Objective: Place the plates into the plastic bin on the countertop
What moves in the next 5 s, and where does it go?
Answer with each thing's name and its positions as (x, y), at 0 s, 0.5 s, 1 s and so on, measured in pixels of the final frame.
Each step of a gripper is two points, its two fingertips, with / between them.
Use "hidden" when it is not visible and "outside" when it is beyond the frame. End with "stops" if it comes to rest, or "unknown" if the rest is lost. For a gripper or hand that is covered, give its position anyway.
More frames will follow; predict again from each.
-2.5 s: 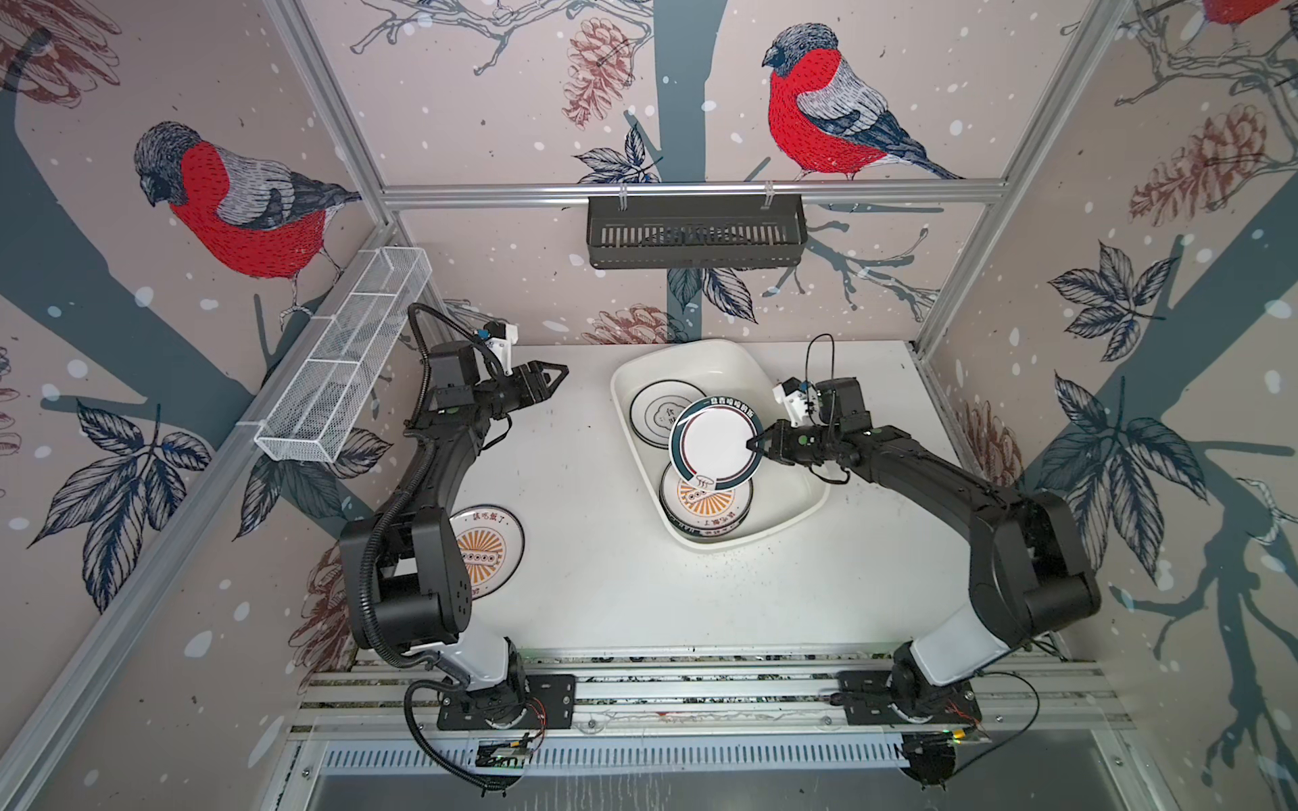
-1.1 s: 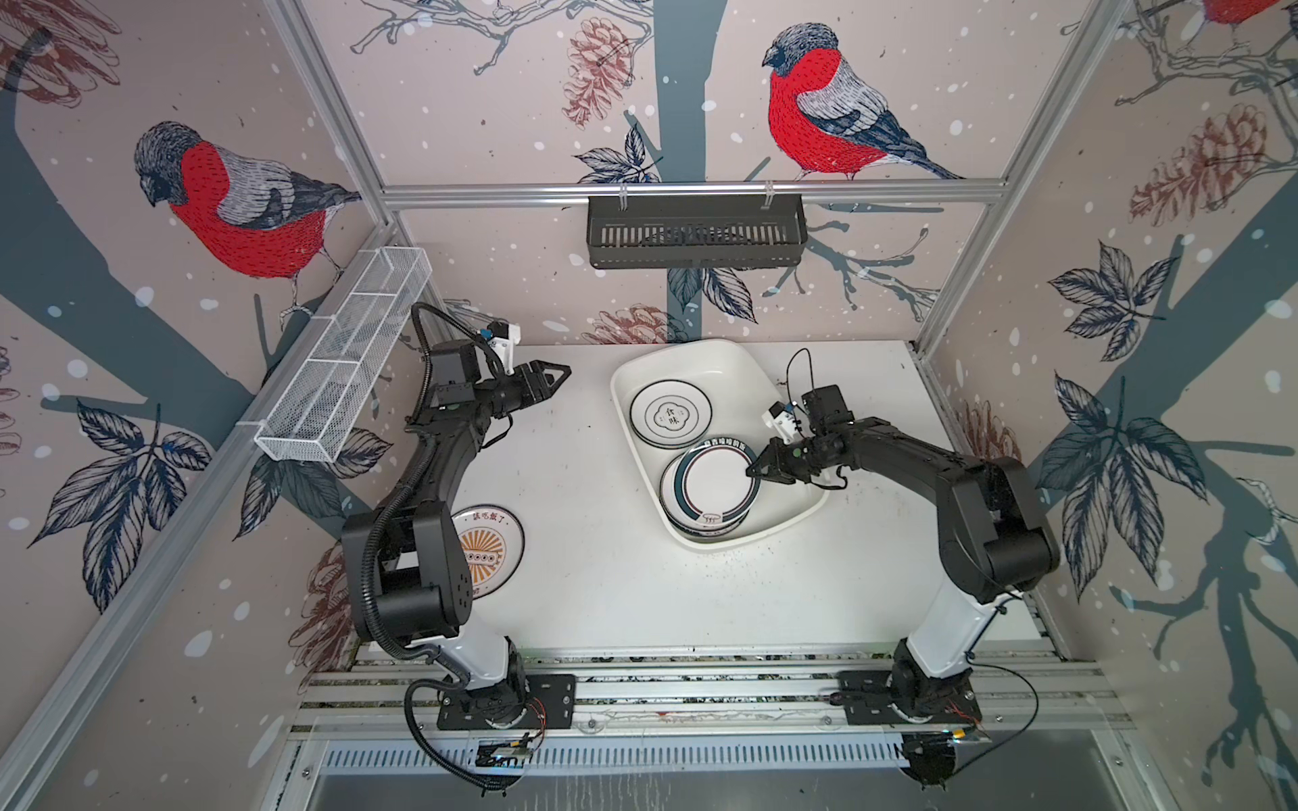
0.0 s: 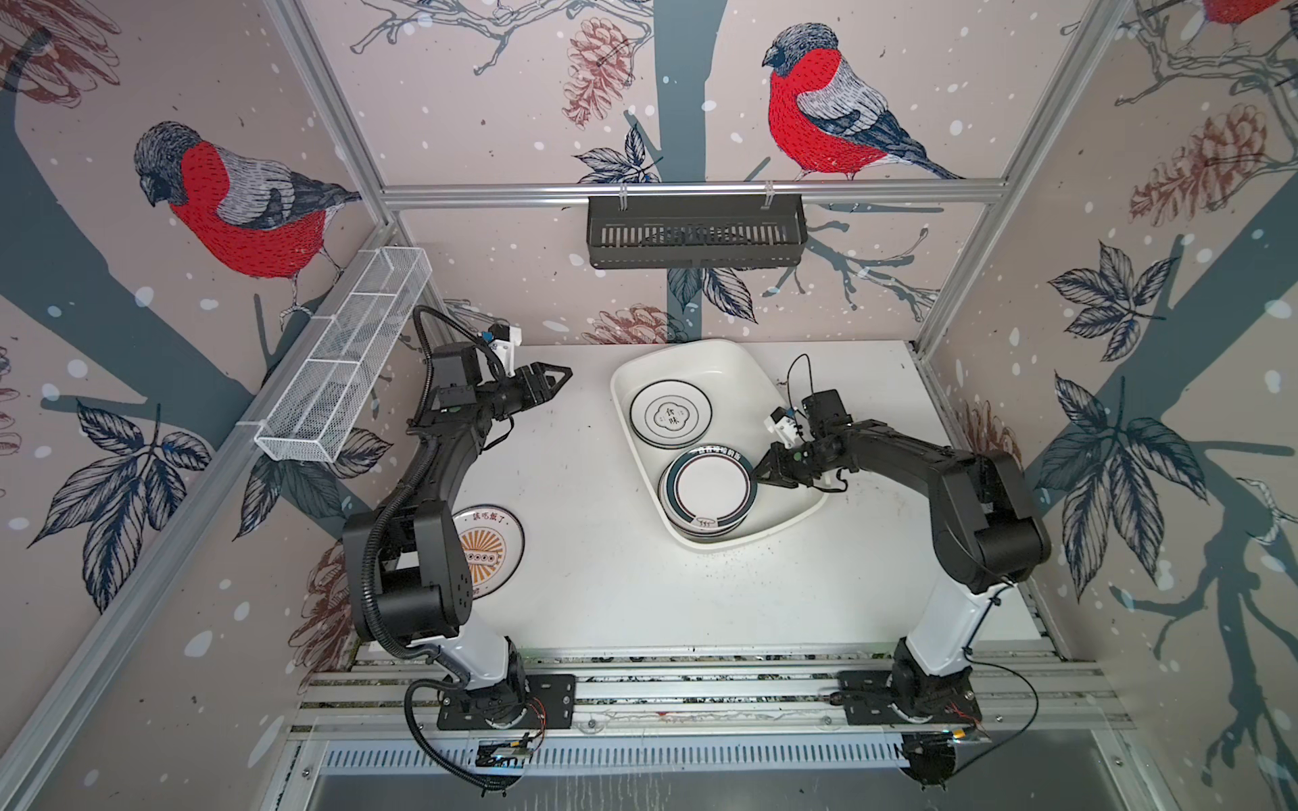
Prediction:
plate with orange sunburst pattern: (479, 551) (479, 551) (479, 551) (479, 551) (479, 551) (479, 551) (479, 551) (479, 551) (492, 537) (509, 515) (534, 485)
robot's left gripper: (555, 378)/(570, 371) (556, 378)/(572, 371) (555, 376)/(578, 375) (536, 416)/(563, 430) (499, 502)/(518, 529) (444, 558)/(458, 588) (408, 583)/(423, 613) (401, 583)/(420, 607) (418, 579)/(437, 599) (457, 550)/(476, 569) (487, 515)/(506, 532)
robot's right gripper: (750, 477)/(754, 479) (752, 477)/(756, 479) (761, 453)/(766, 455) (771, 424)/(778, 425) (766, 419)/(772, 420) stops

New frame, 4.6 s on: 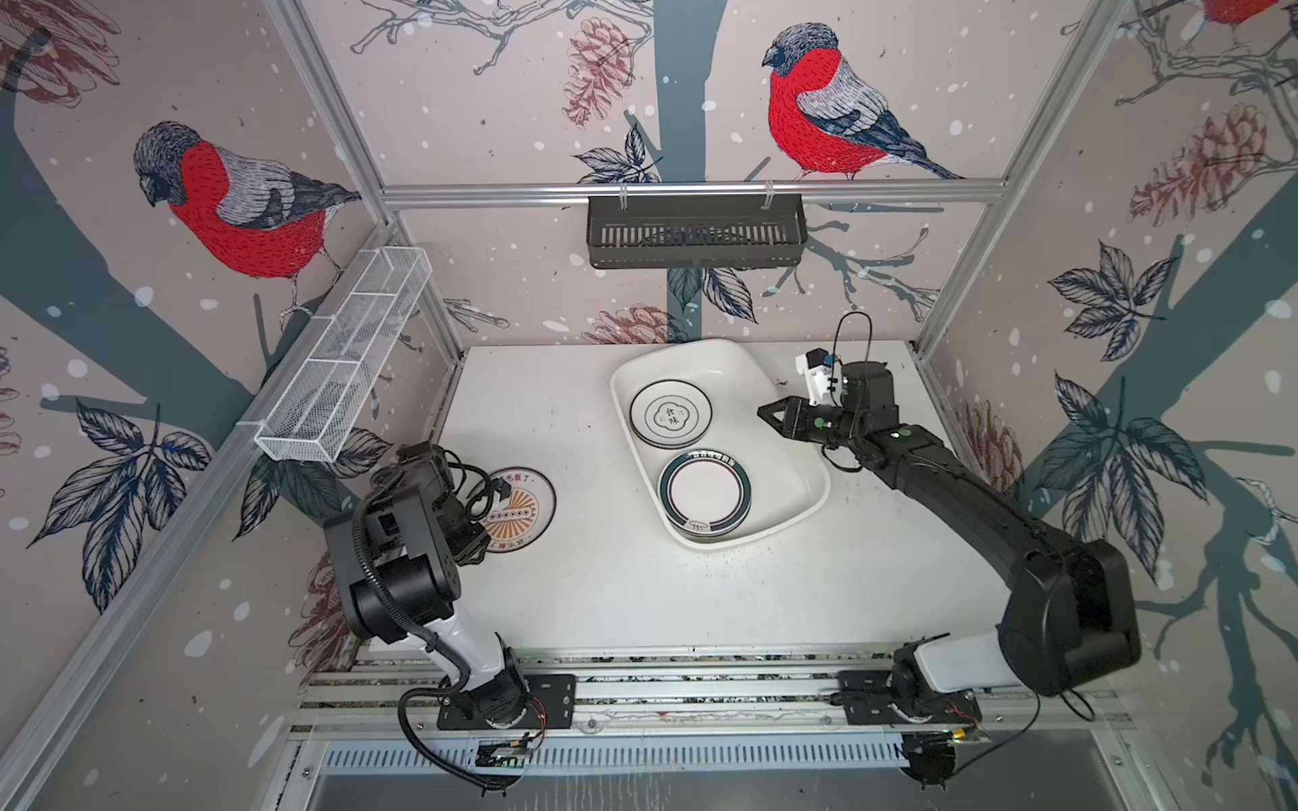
plate with orange sunburst pattern: (513, 509) (539, 478) (562, 462) stops
robot's left gripper: (461, 543)/(480, 562) (493, 511)/(511, 528) (520, 494)/(539, 511) (509, 485)/(531, 501) (536, 433)/(558, 440) (548, 435)/(565, 436) (526, 446)/(543, 443) (512, 456)/(528, 451) (516, 463)/(530, 458) (518, 471)/(531, 465) (526, 472)/(537, 466)

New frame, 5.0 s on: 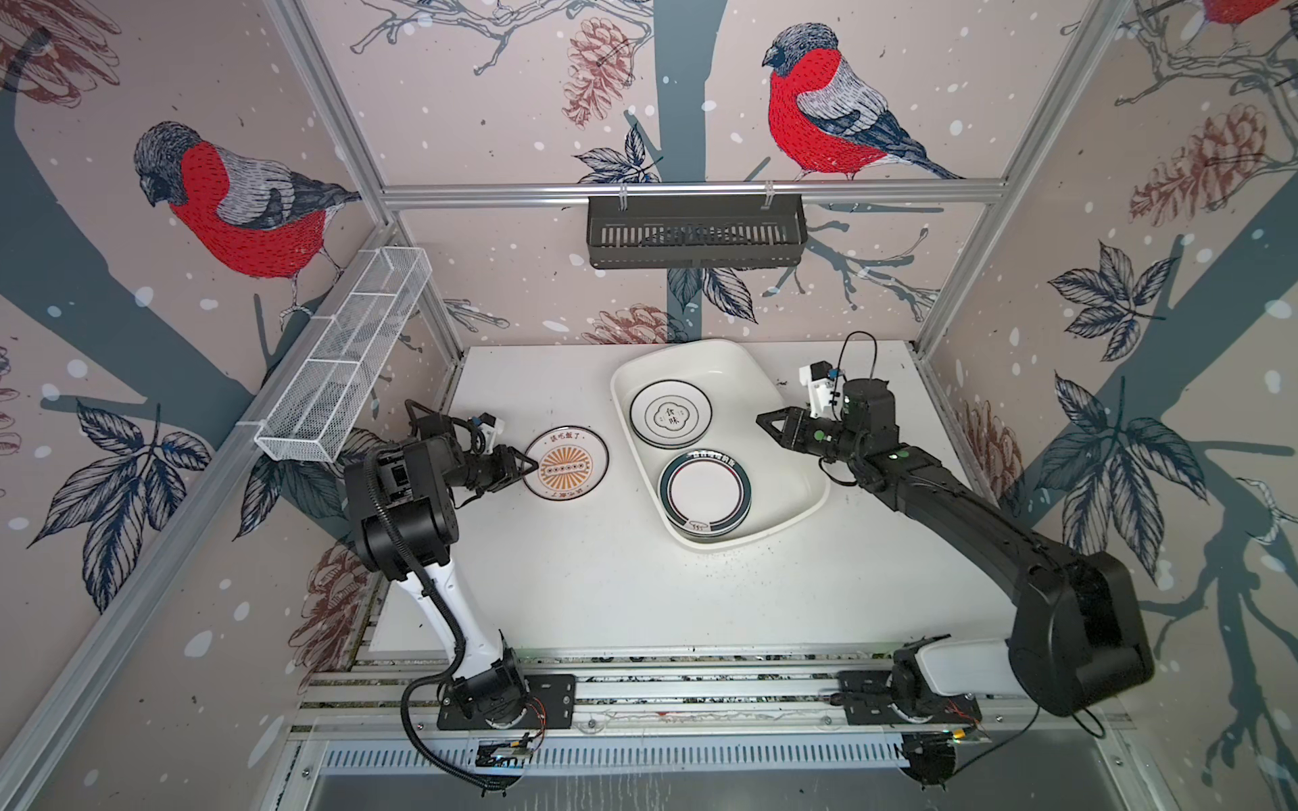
plate with orange sunburst pattern: (566, 462) (571, 461) (575, 461) (579, 460) (579, 460) (571, 445) (575, 432) (590, 421) (605, 411) (626, 413) (639, 418)
robot's left gripper: (526, 472)/(537, 466) (529, 468)/(537, 462) (538, 468)/(545, 464) (541, 468)/(544, 466) (543, 463)/(545, 462) (531, 442)/(533, 441) (516, 418)/(517, 417) (508, 400)/(510, 399) (553, 396)/(555, 395) (588, 399)/(589, 399) (601, 404)/(602, 404)
robot's right gripper: (758, 419)/(764, 421) (758, 418)/(764, 420) (757, 419)/(763, 421) (757, 420)/(763, 422) (757, 420)/(763, 422) (756, 417)/(763, 420) (743, 415)/(751, 417) (732, 416)/(739, 418) (704, 420)/(712, 422) (680, 419)/(687, 420) (678, 420)/(682, 421)

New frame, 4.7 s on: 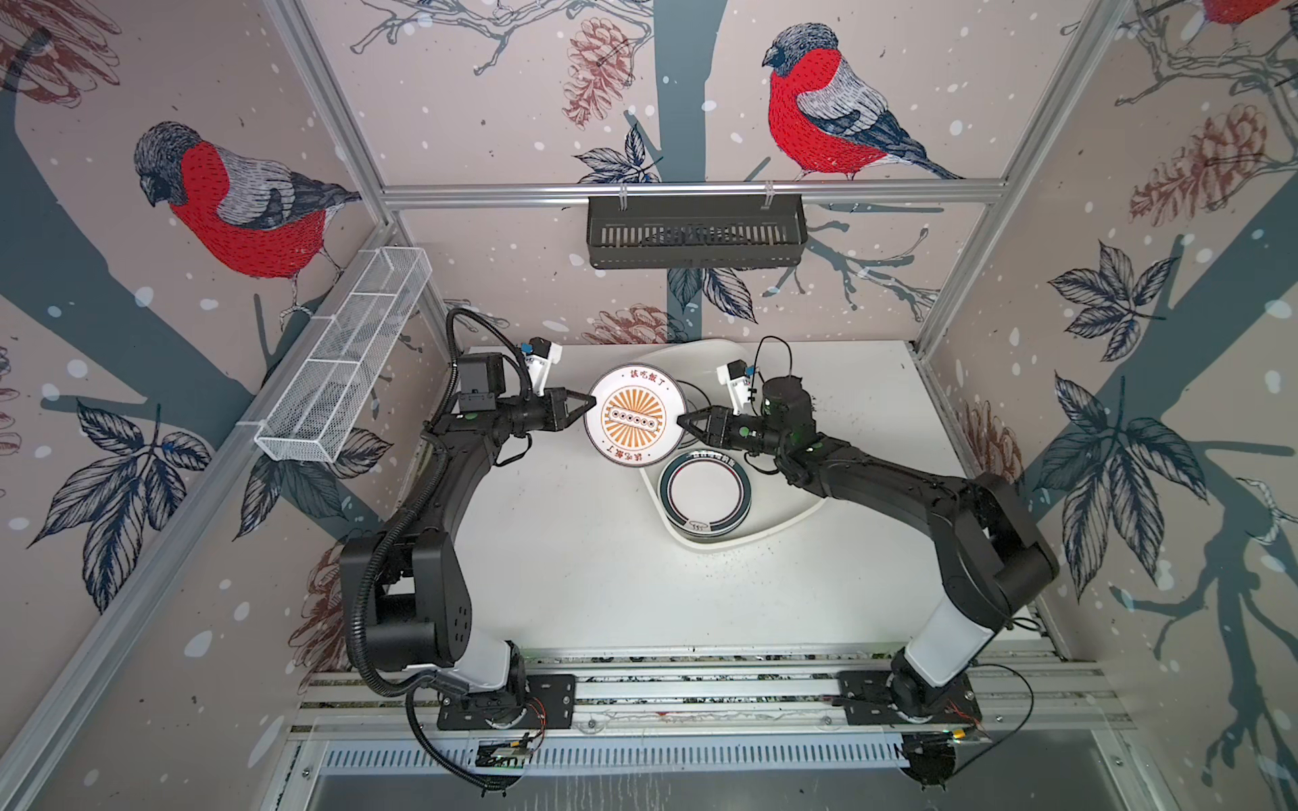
plate with orange sunburst pattern: (635, 416) (642, 419) (648, 416) (683, 400) (688, 400) (679, 400) (676, 405) stops
robot's right gripper: (678, 420)/(685, 421) (679, 419)/(680, 420) (679, 419)/(680, 419) (724, 405)/(724, 405) (722, 401)/(723, 401) (705, 401)/(706, 402) (704, 408)/(705, 409) (706, 410)/(707, 411) stops

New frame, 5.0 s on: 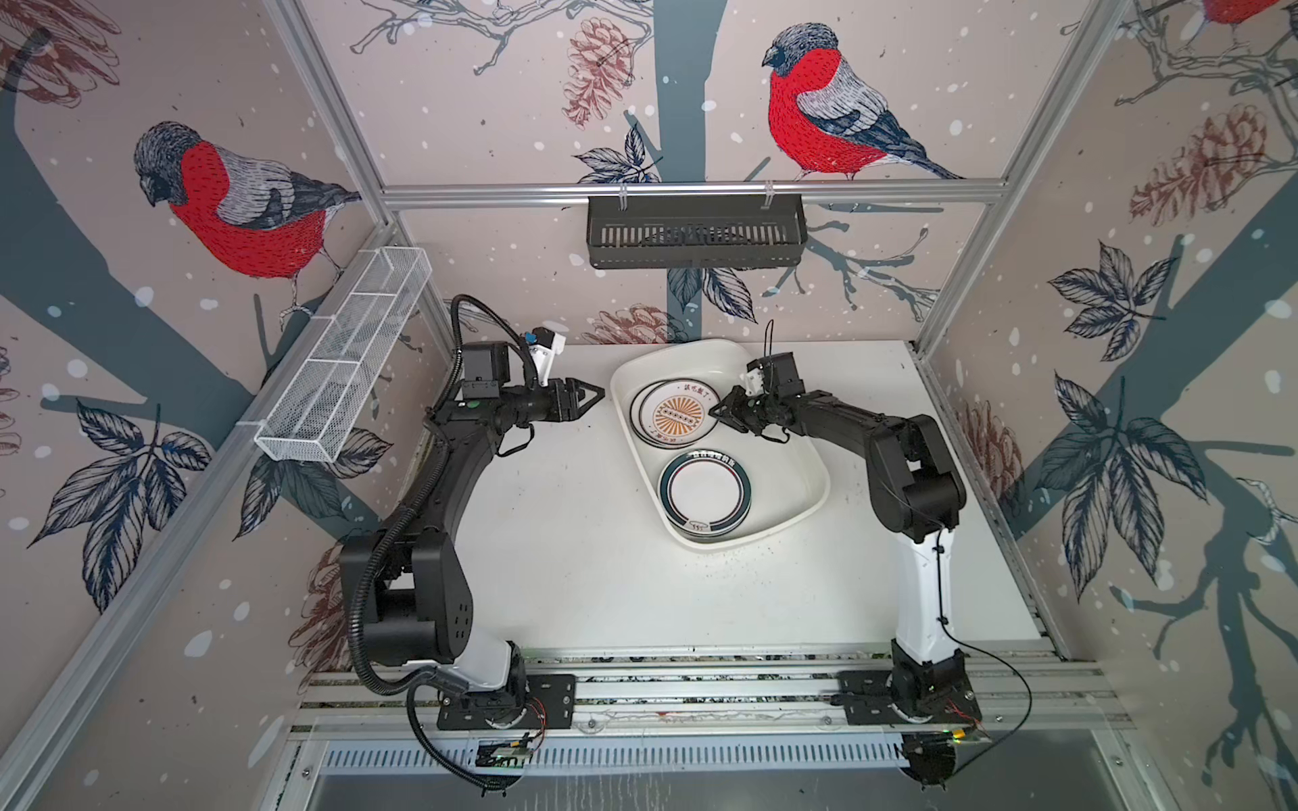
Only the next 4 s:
robot's left gripper: (585, 392)/(603, 392) (585, 392)/(603, 392) (586, 392)/(603, 392) (585, 392)/(603, 392) (556, 402)/(585, 405) (505, 459)/(552, 452) (488, 470)/(537, 459) (493, 471)/(543, 465) (498, 455)/(547, 451)
robot's right gripper: (709, 412)/(714, 416) (713, 418)/(717, 420) (712, 416)/(715, 418) (707, 410)/(710, 412) (744, 385)/(750, 387) (844, 389)/(856, 394) (869, 441)/(913, 457) (868, 469)/(916, 479) (861, 448)/(911, 457)

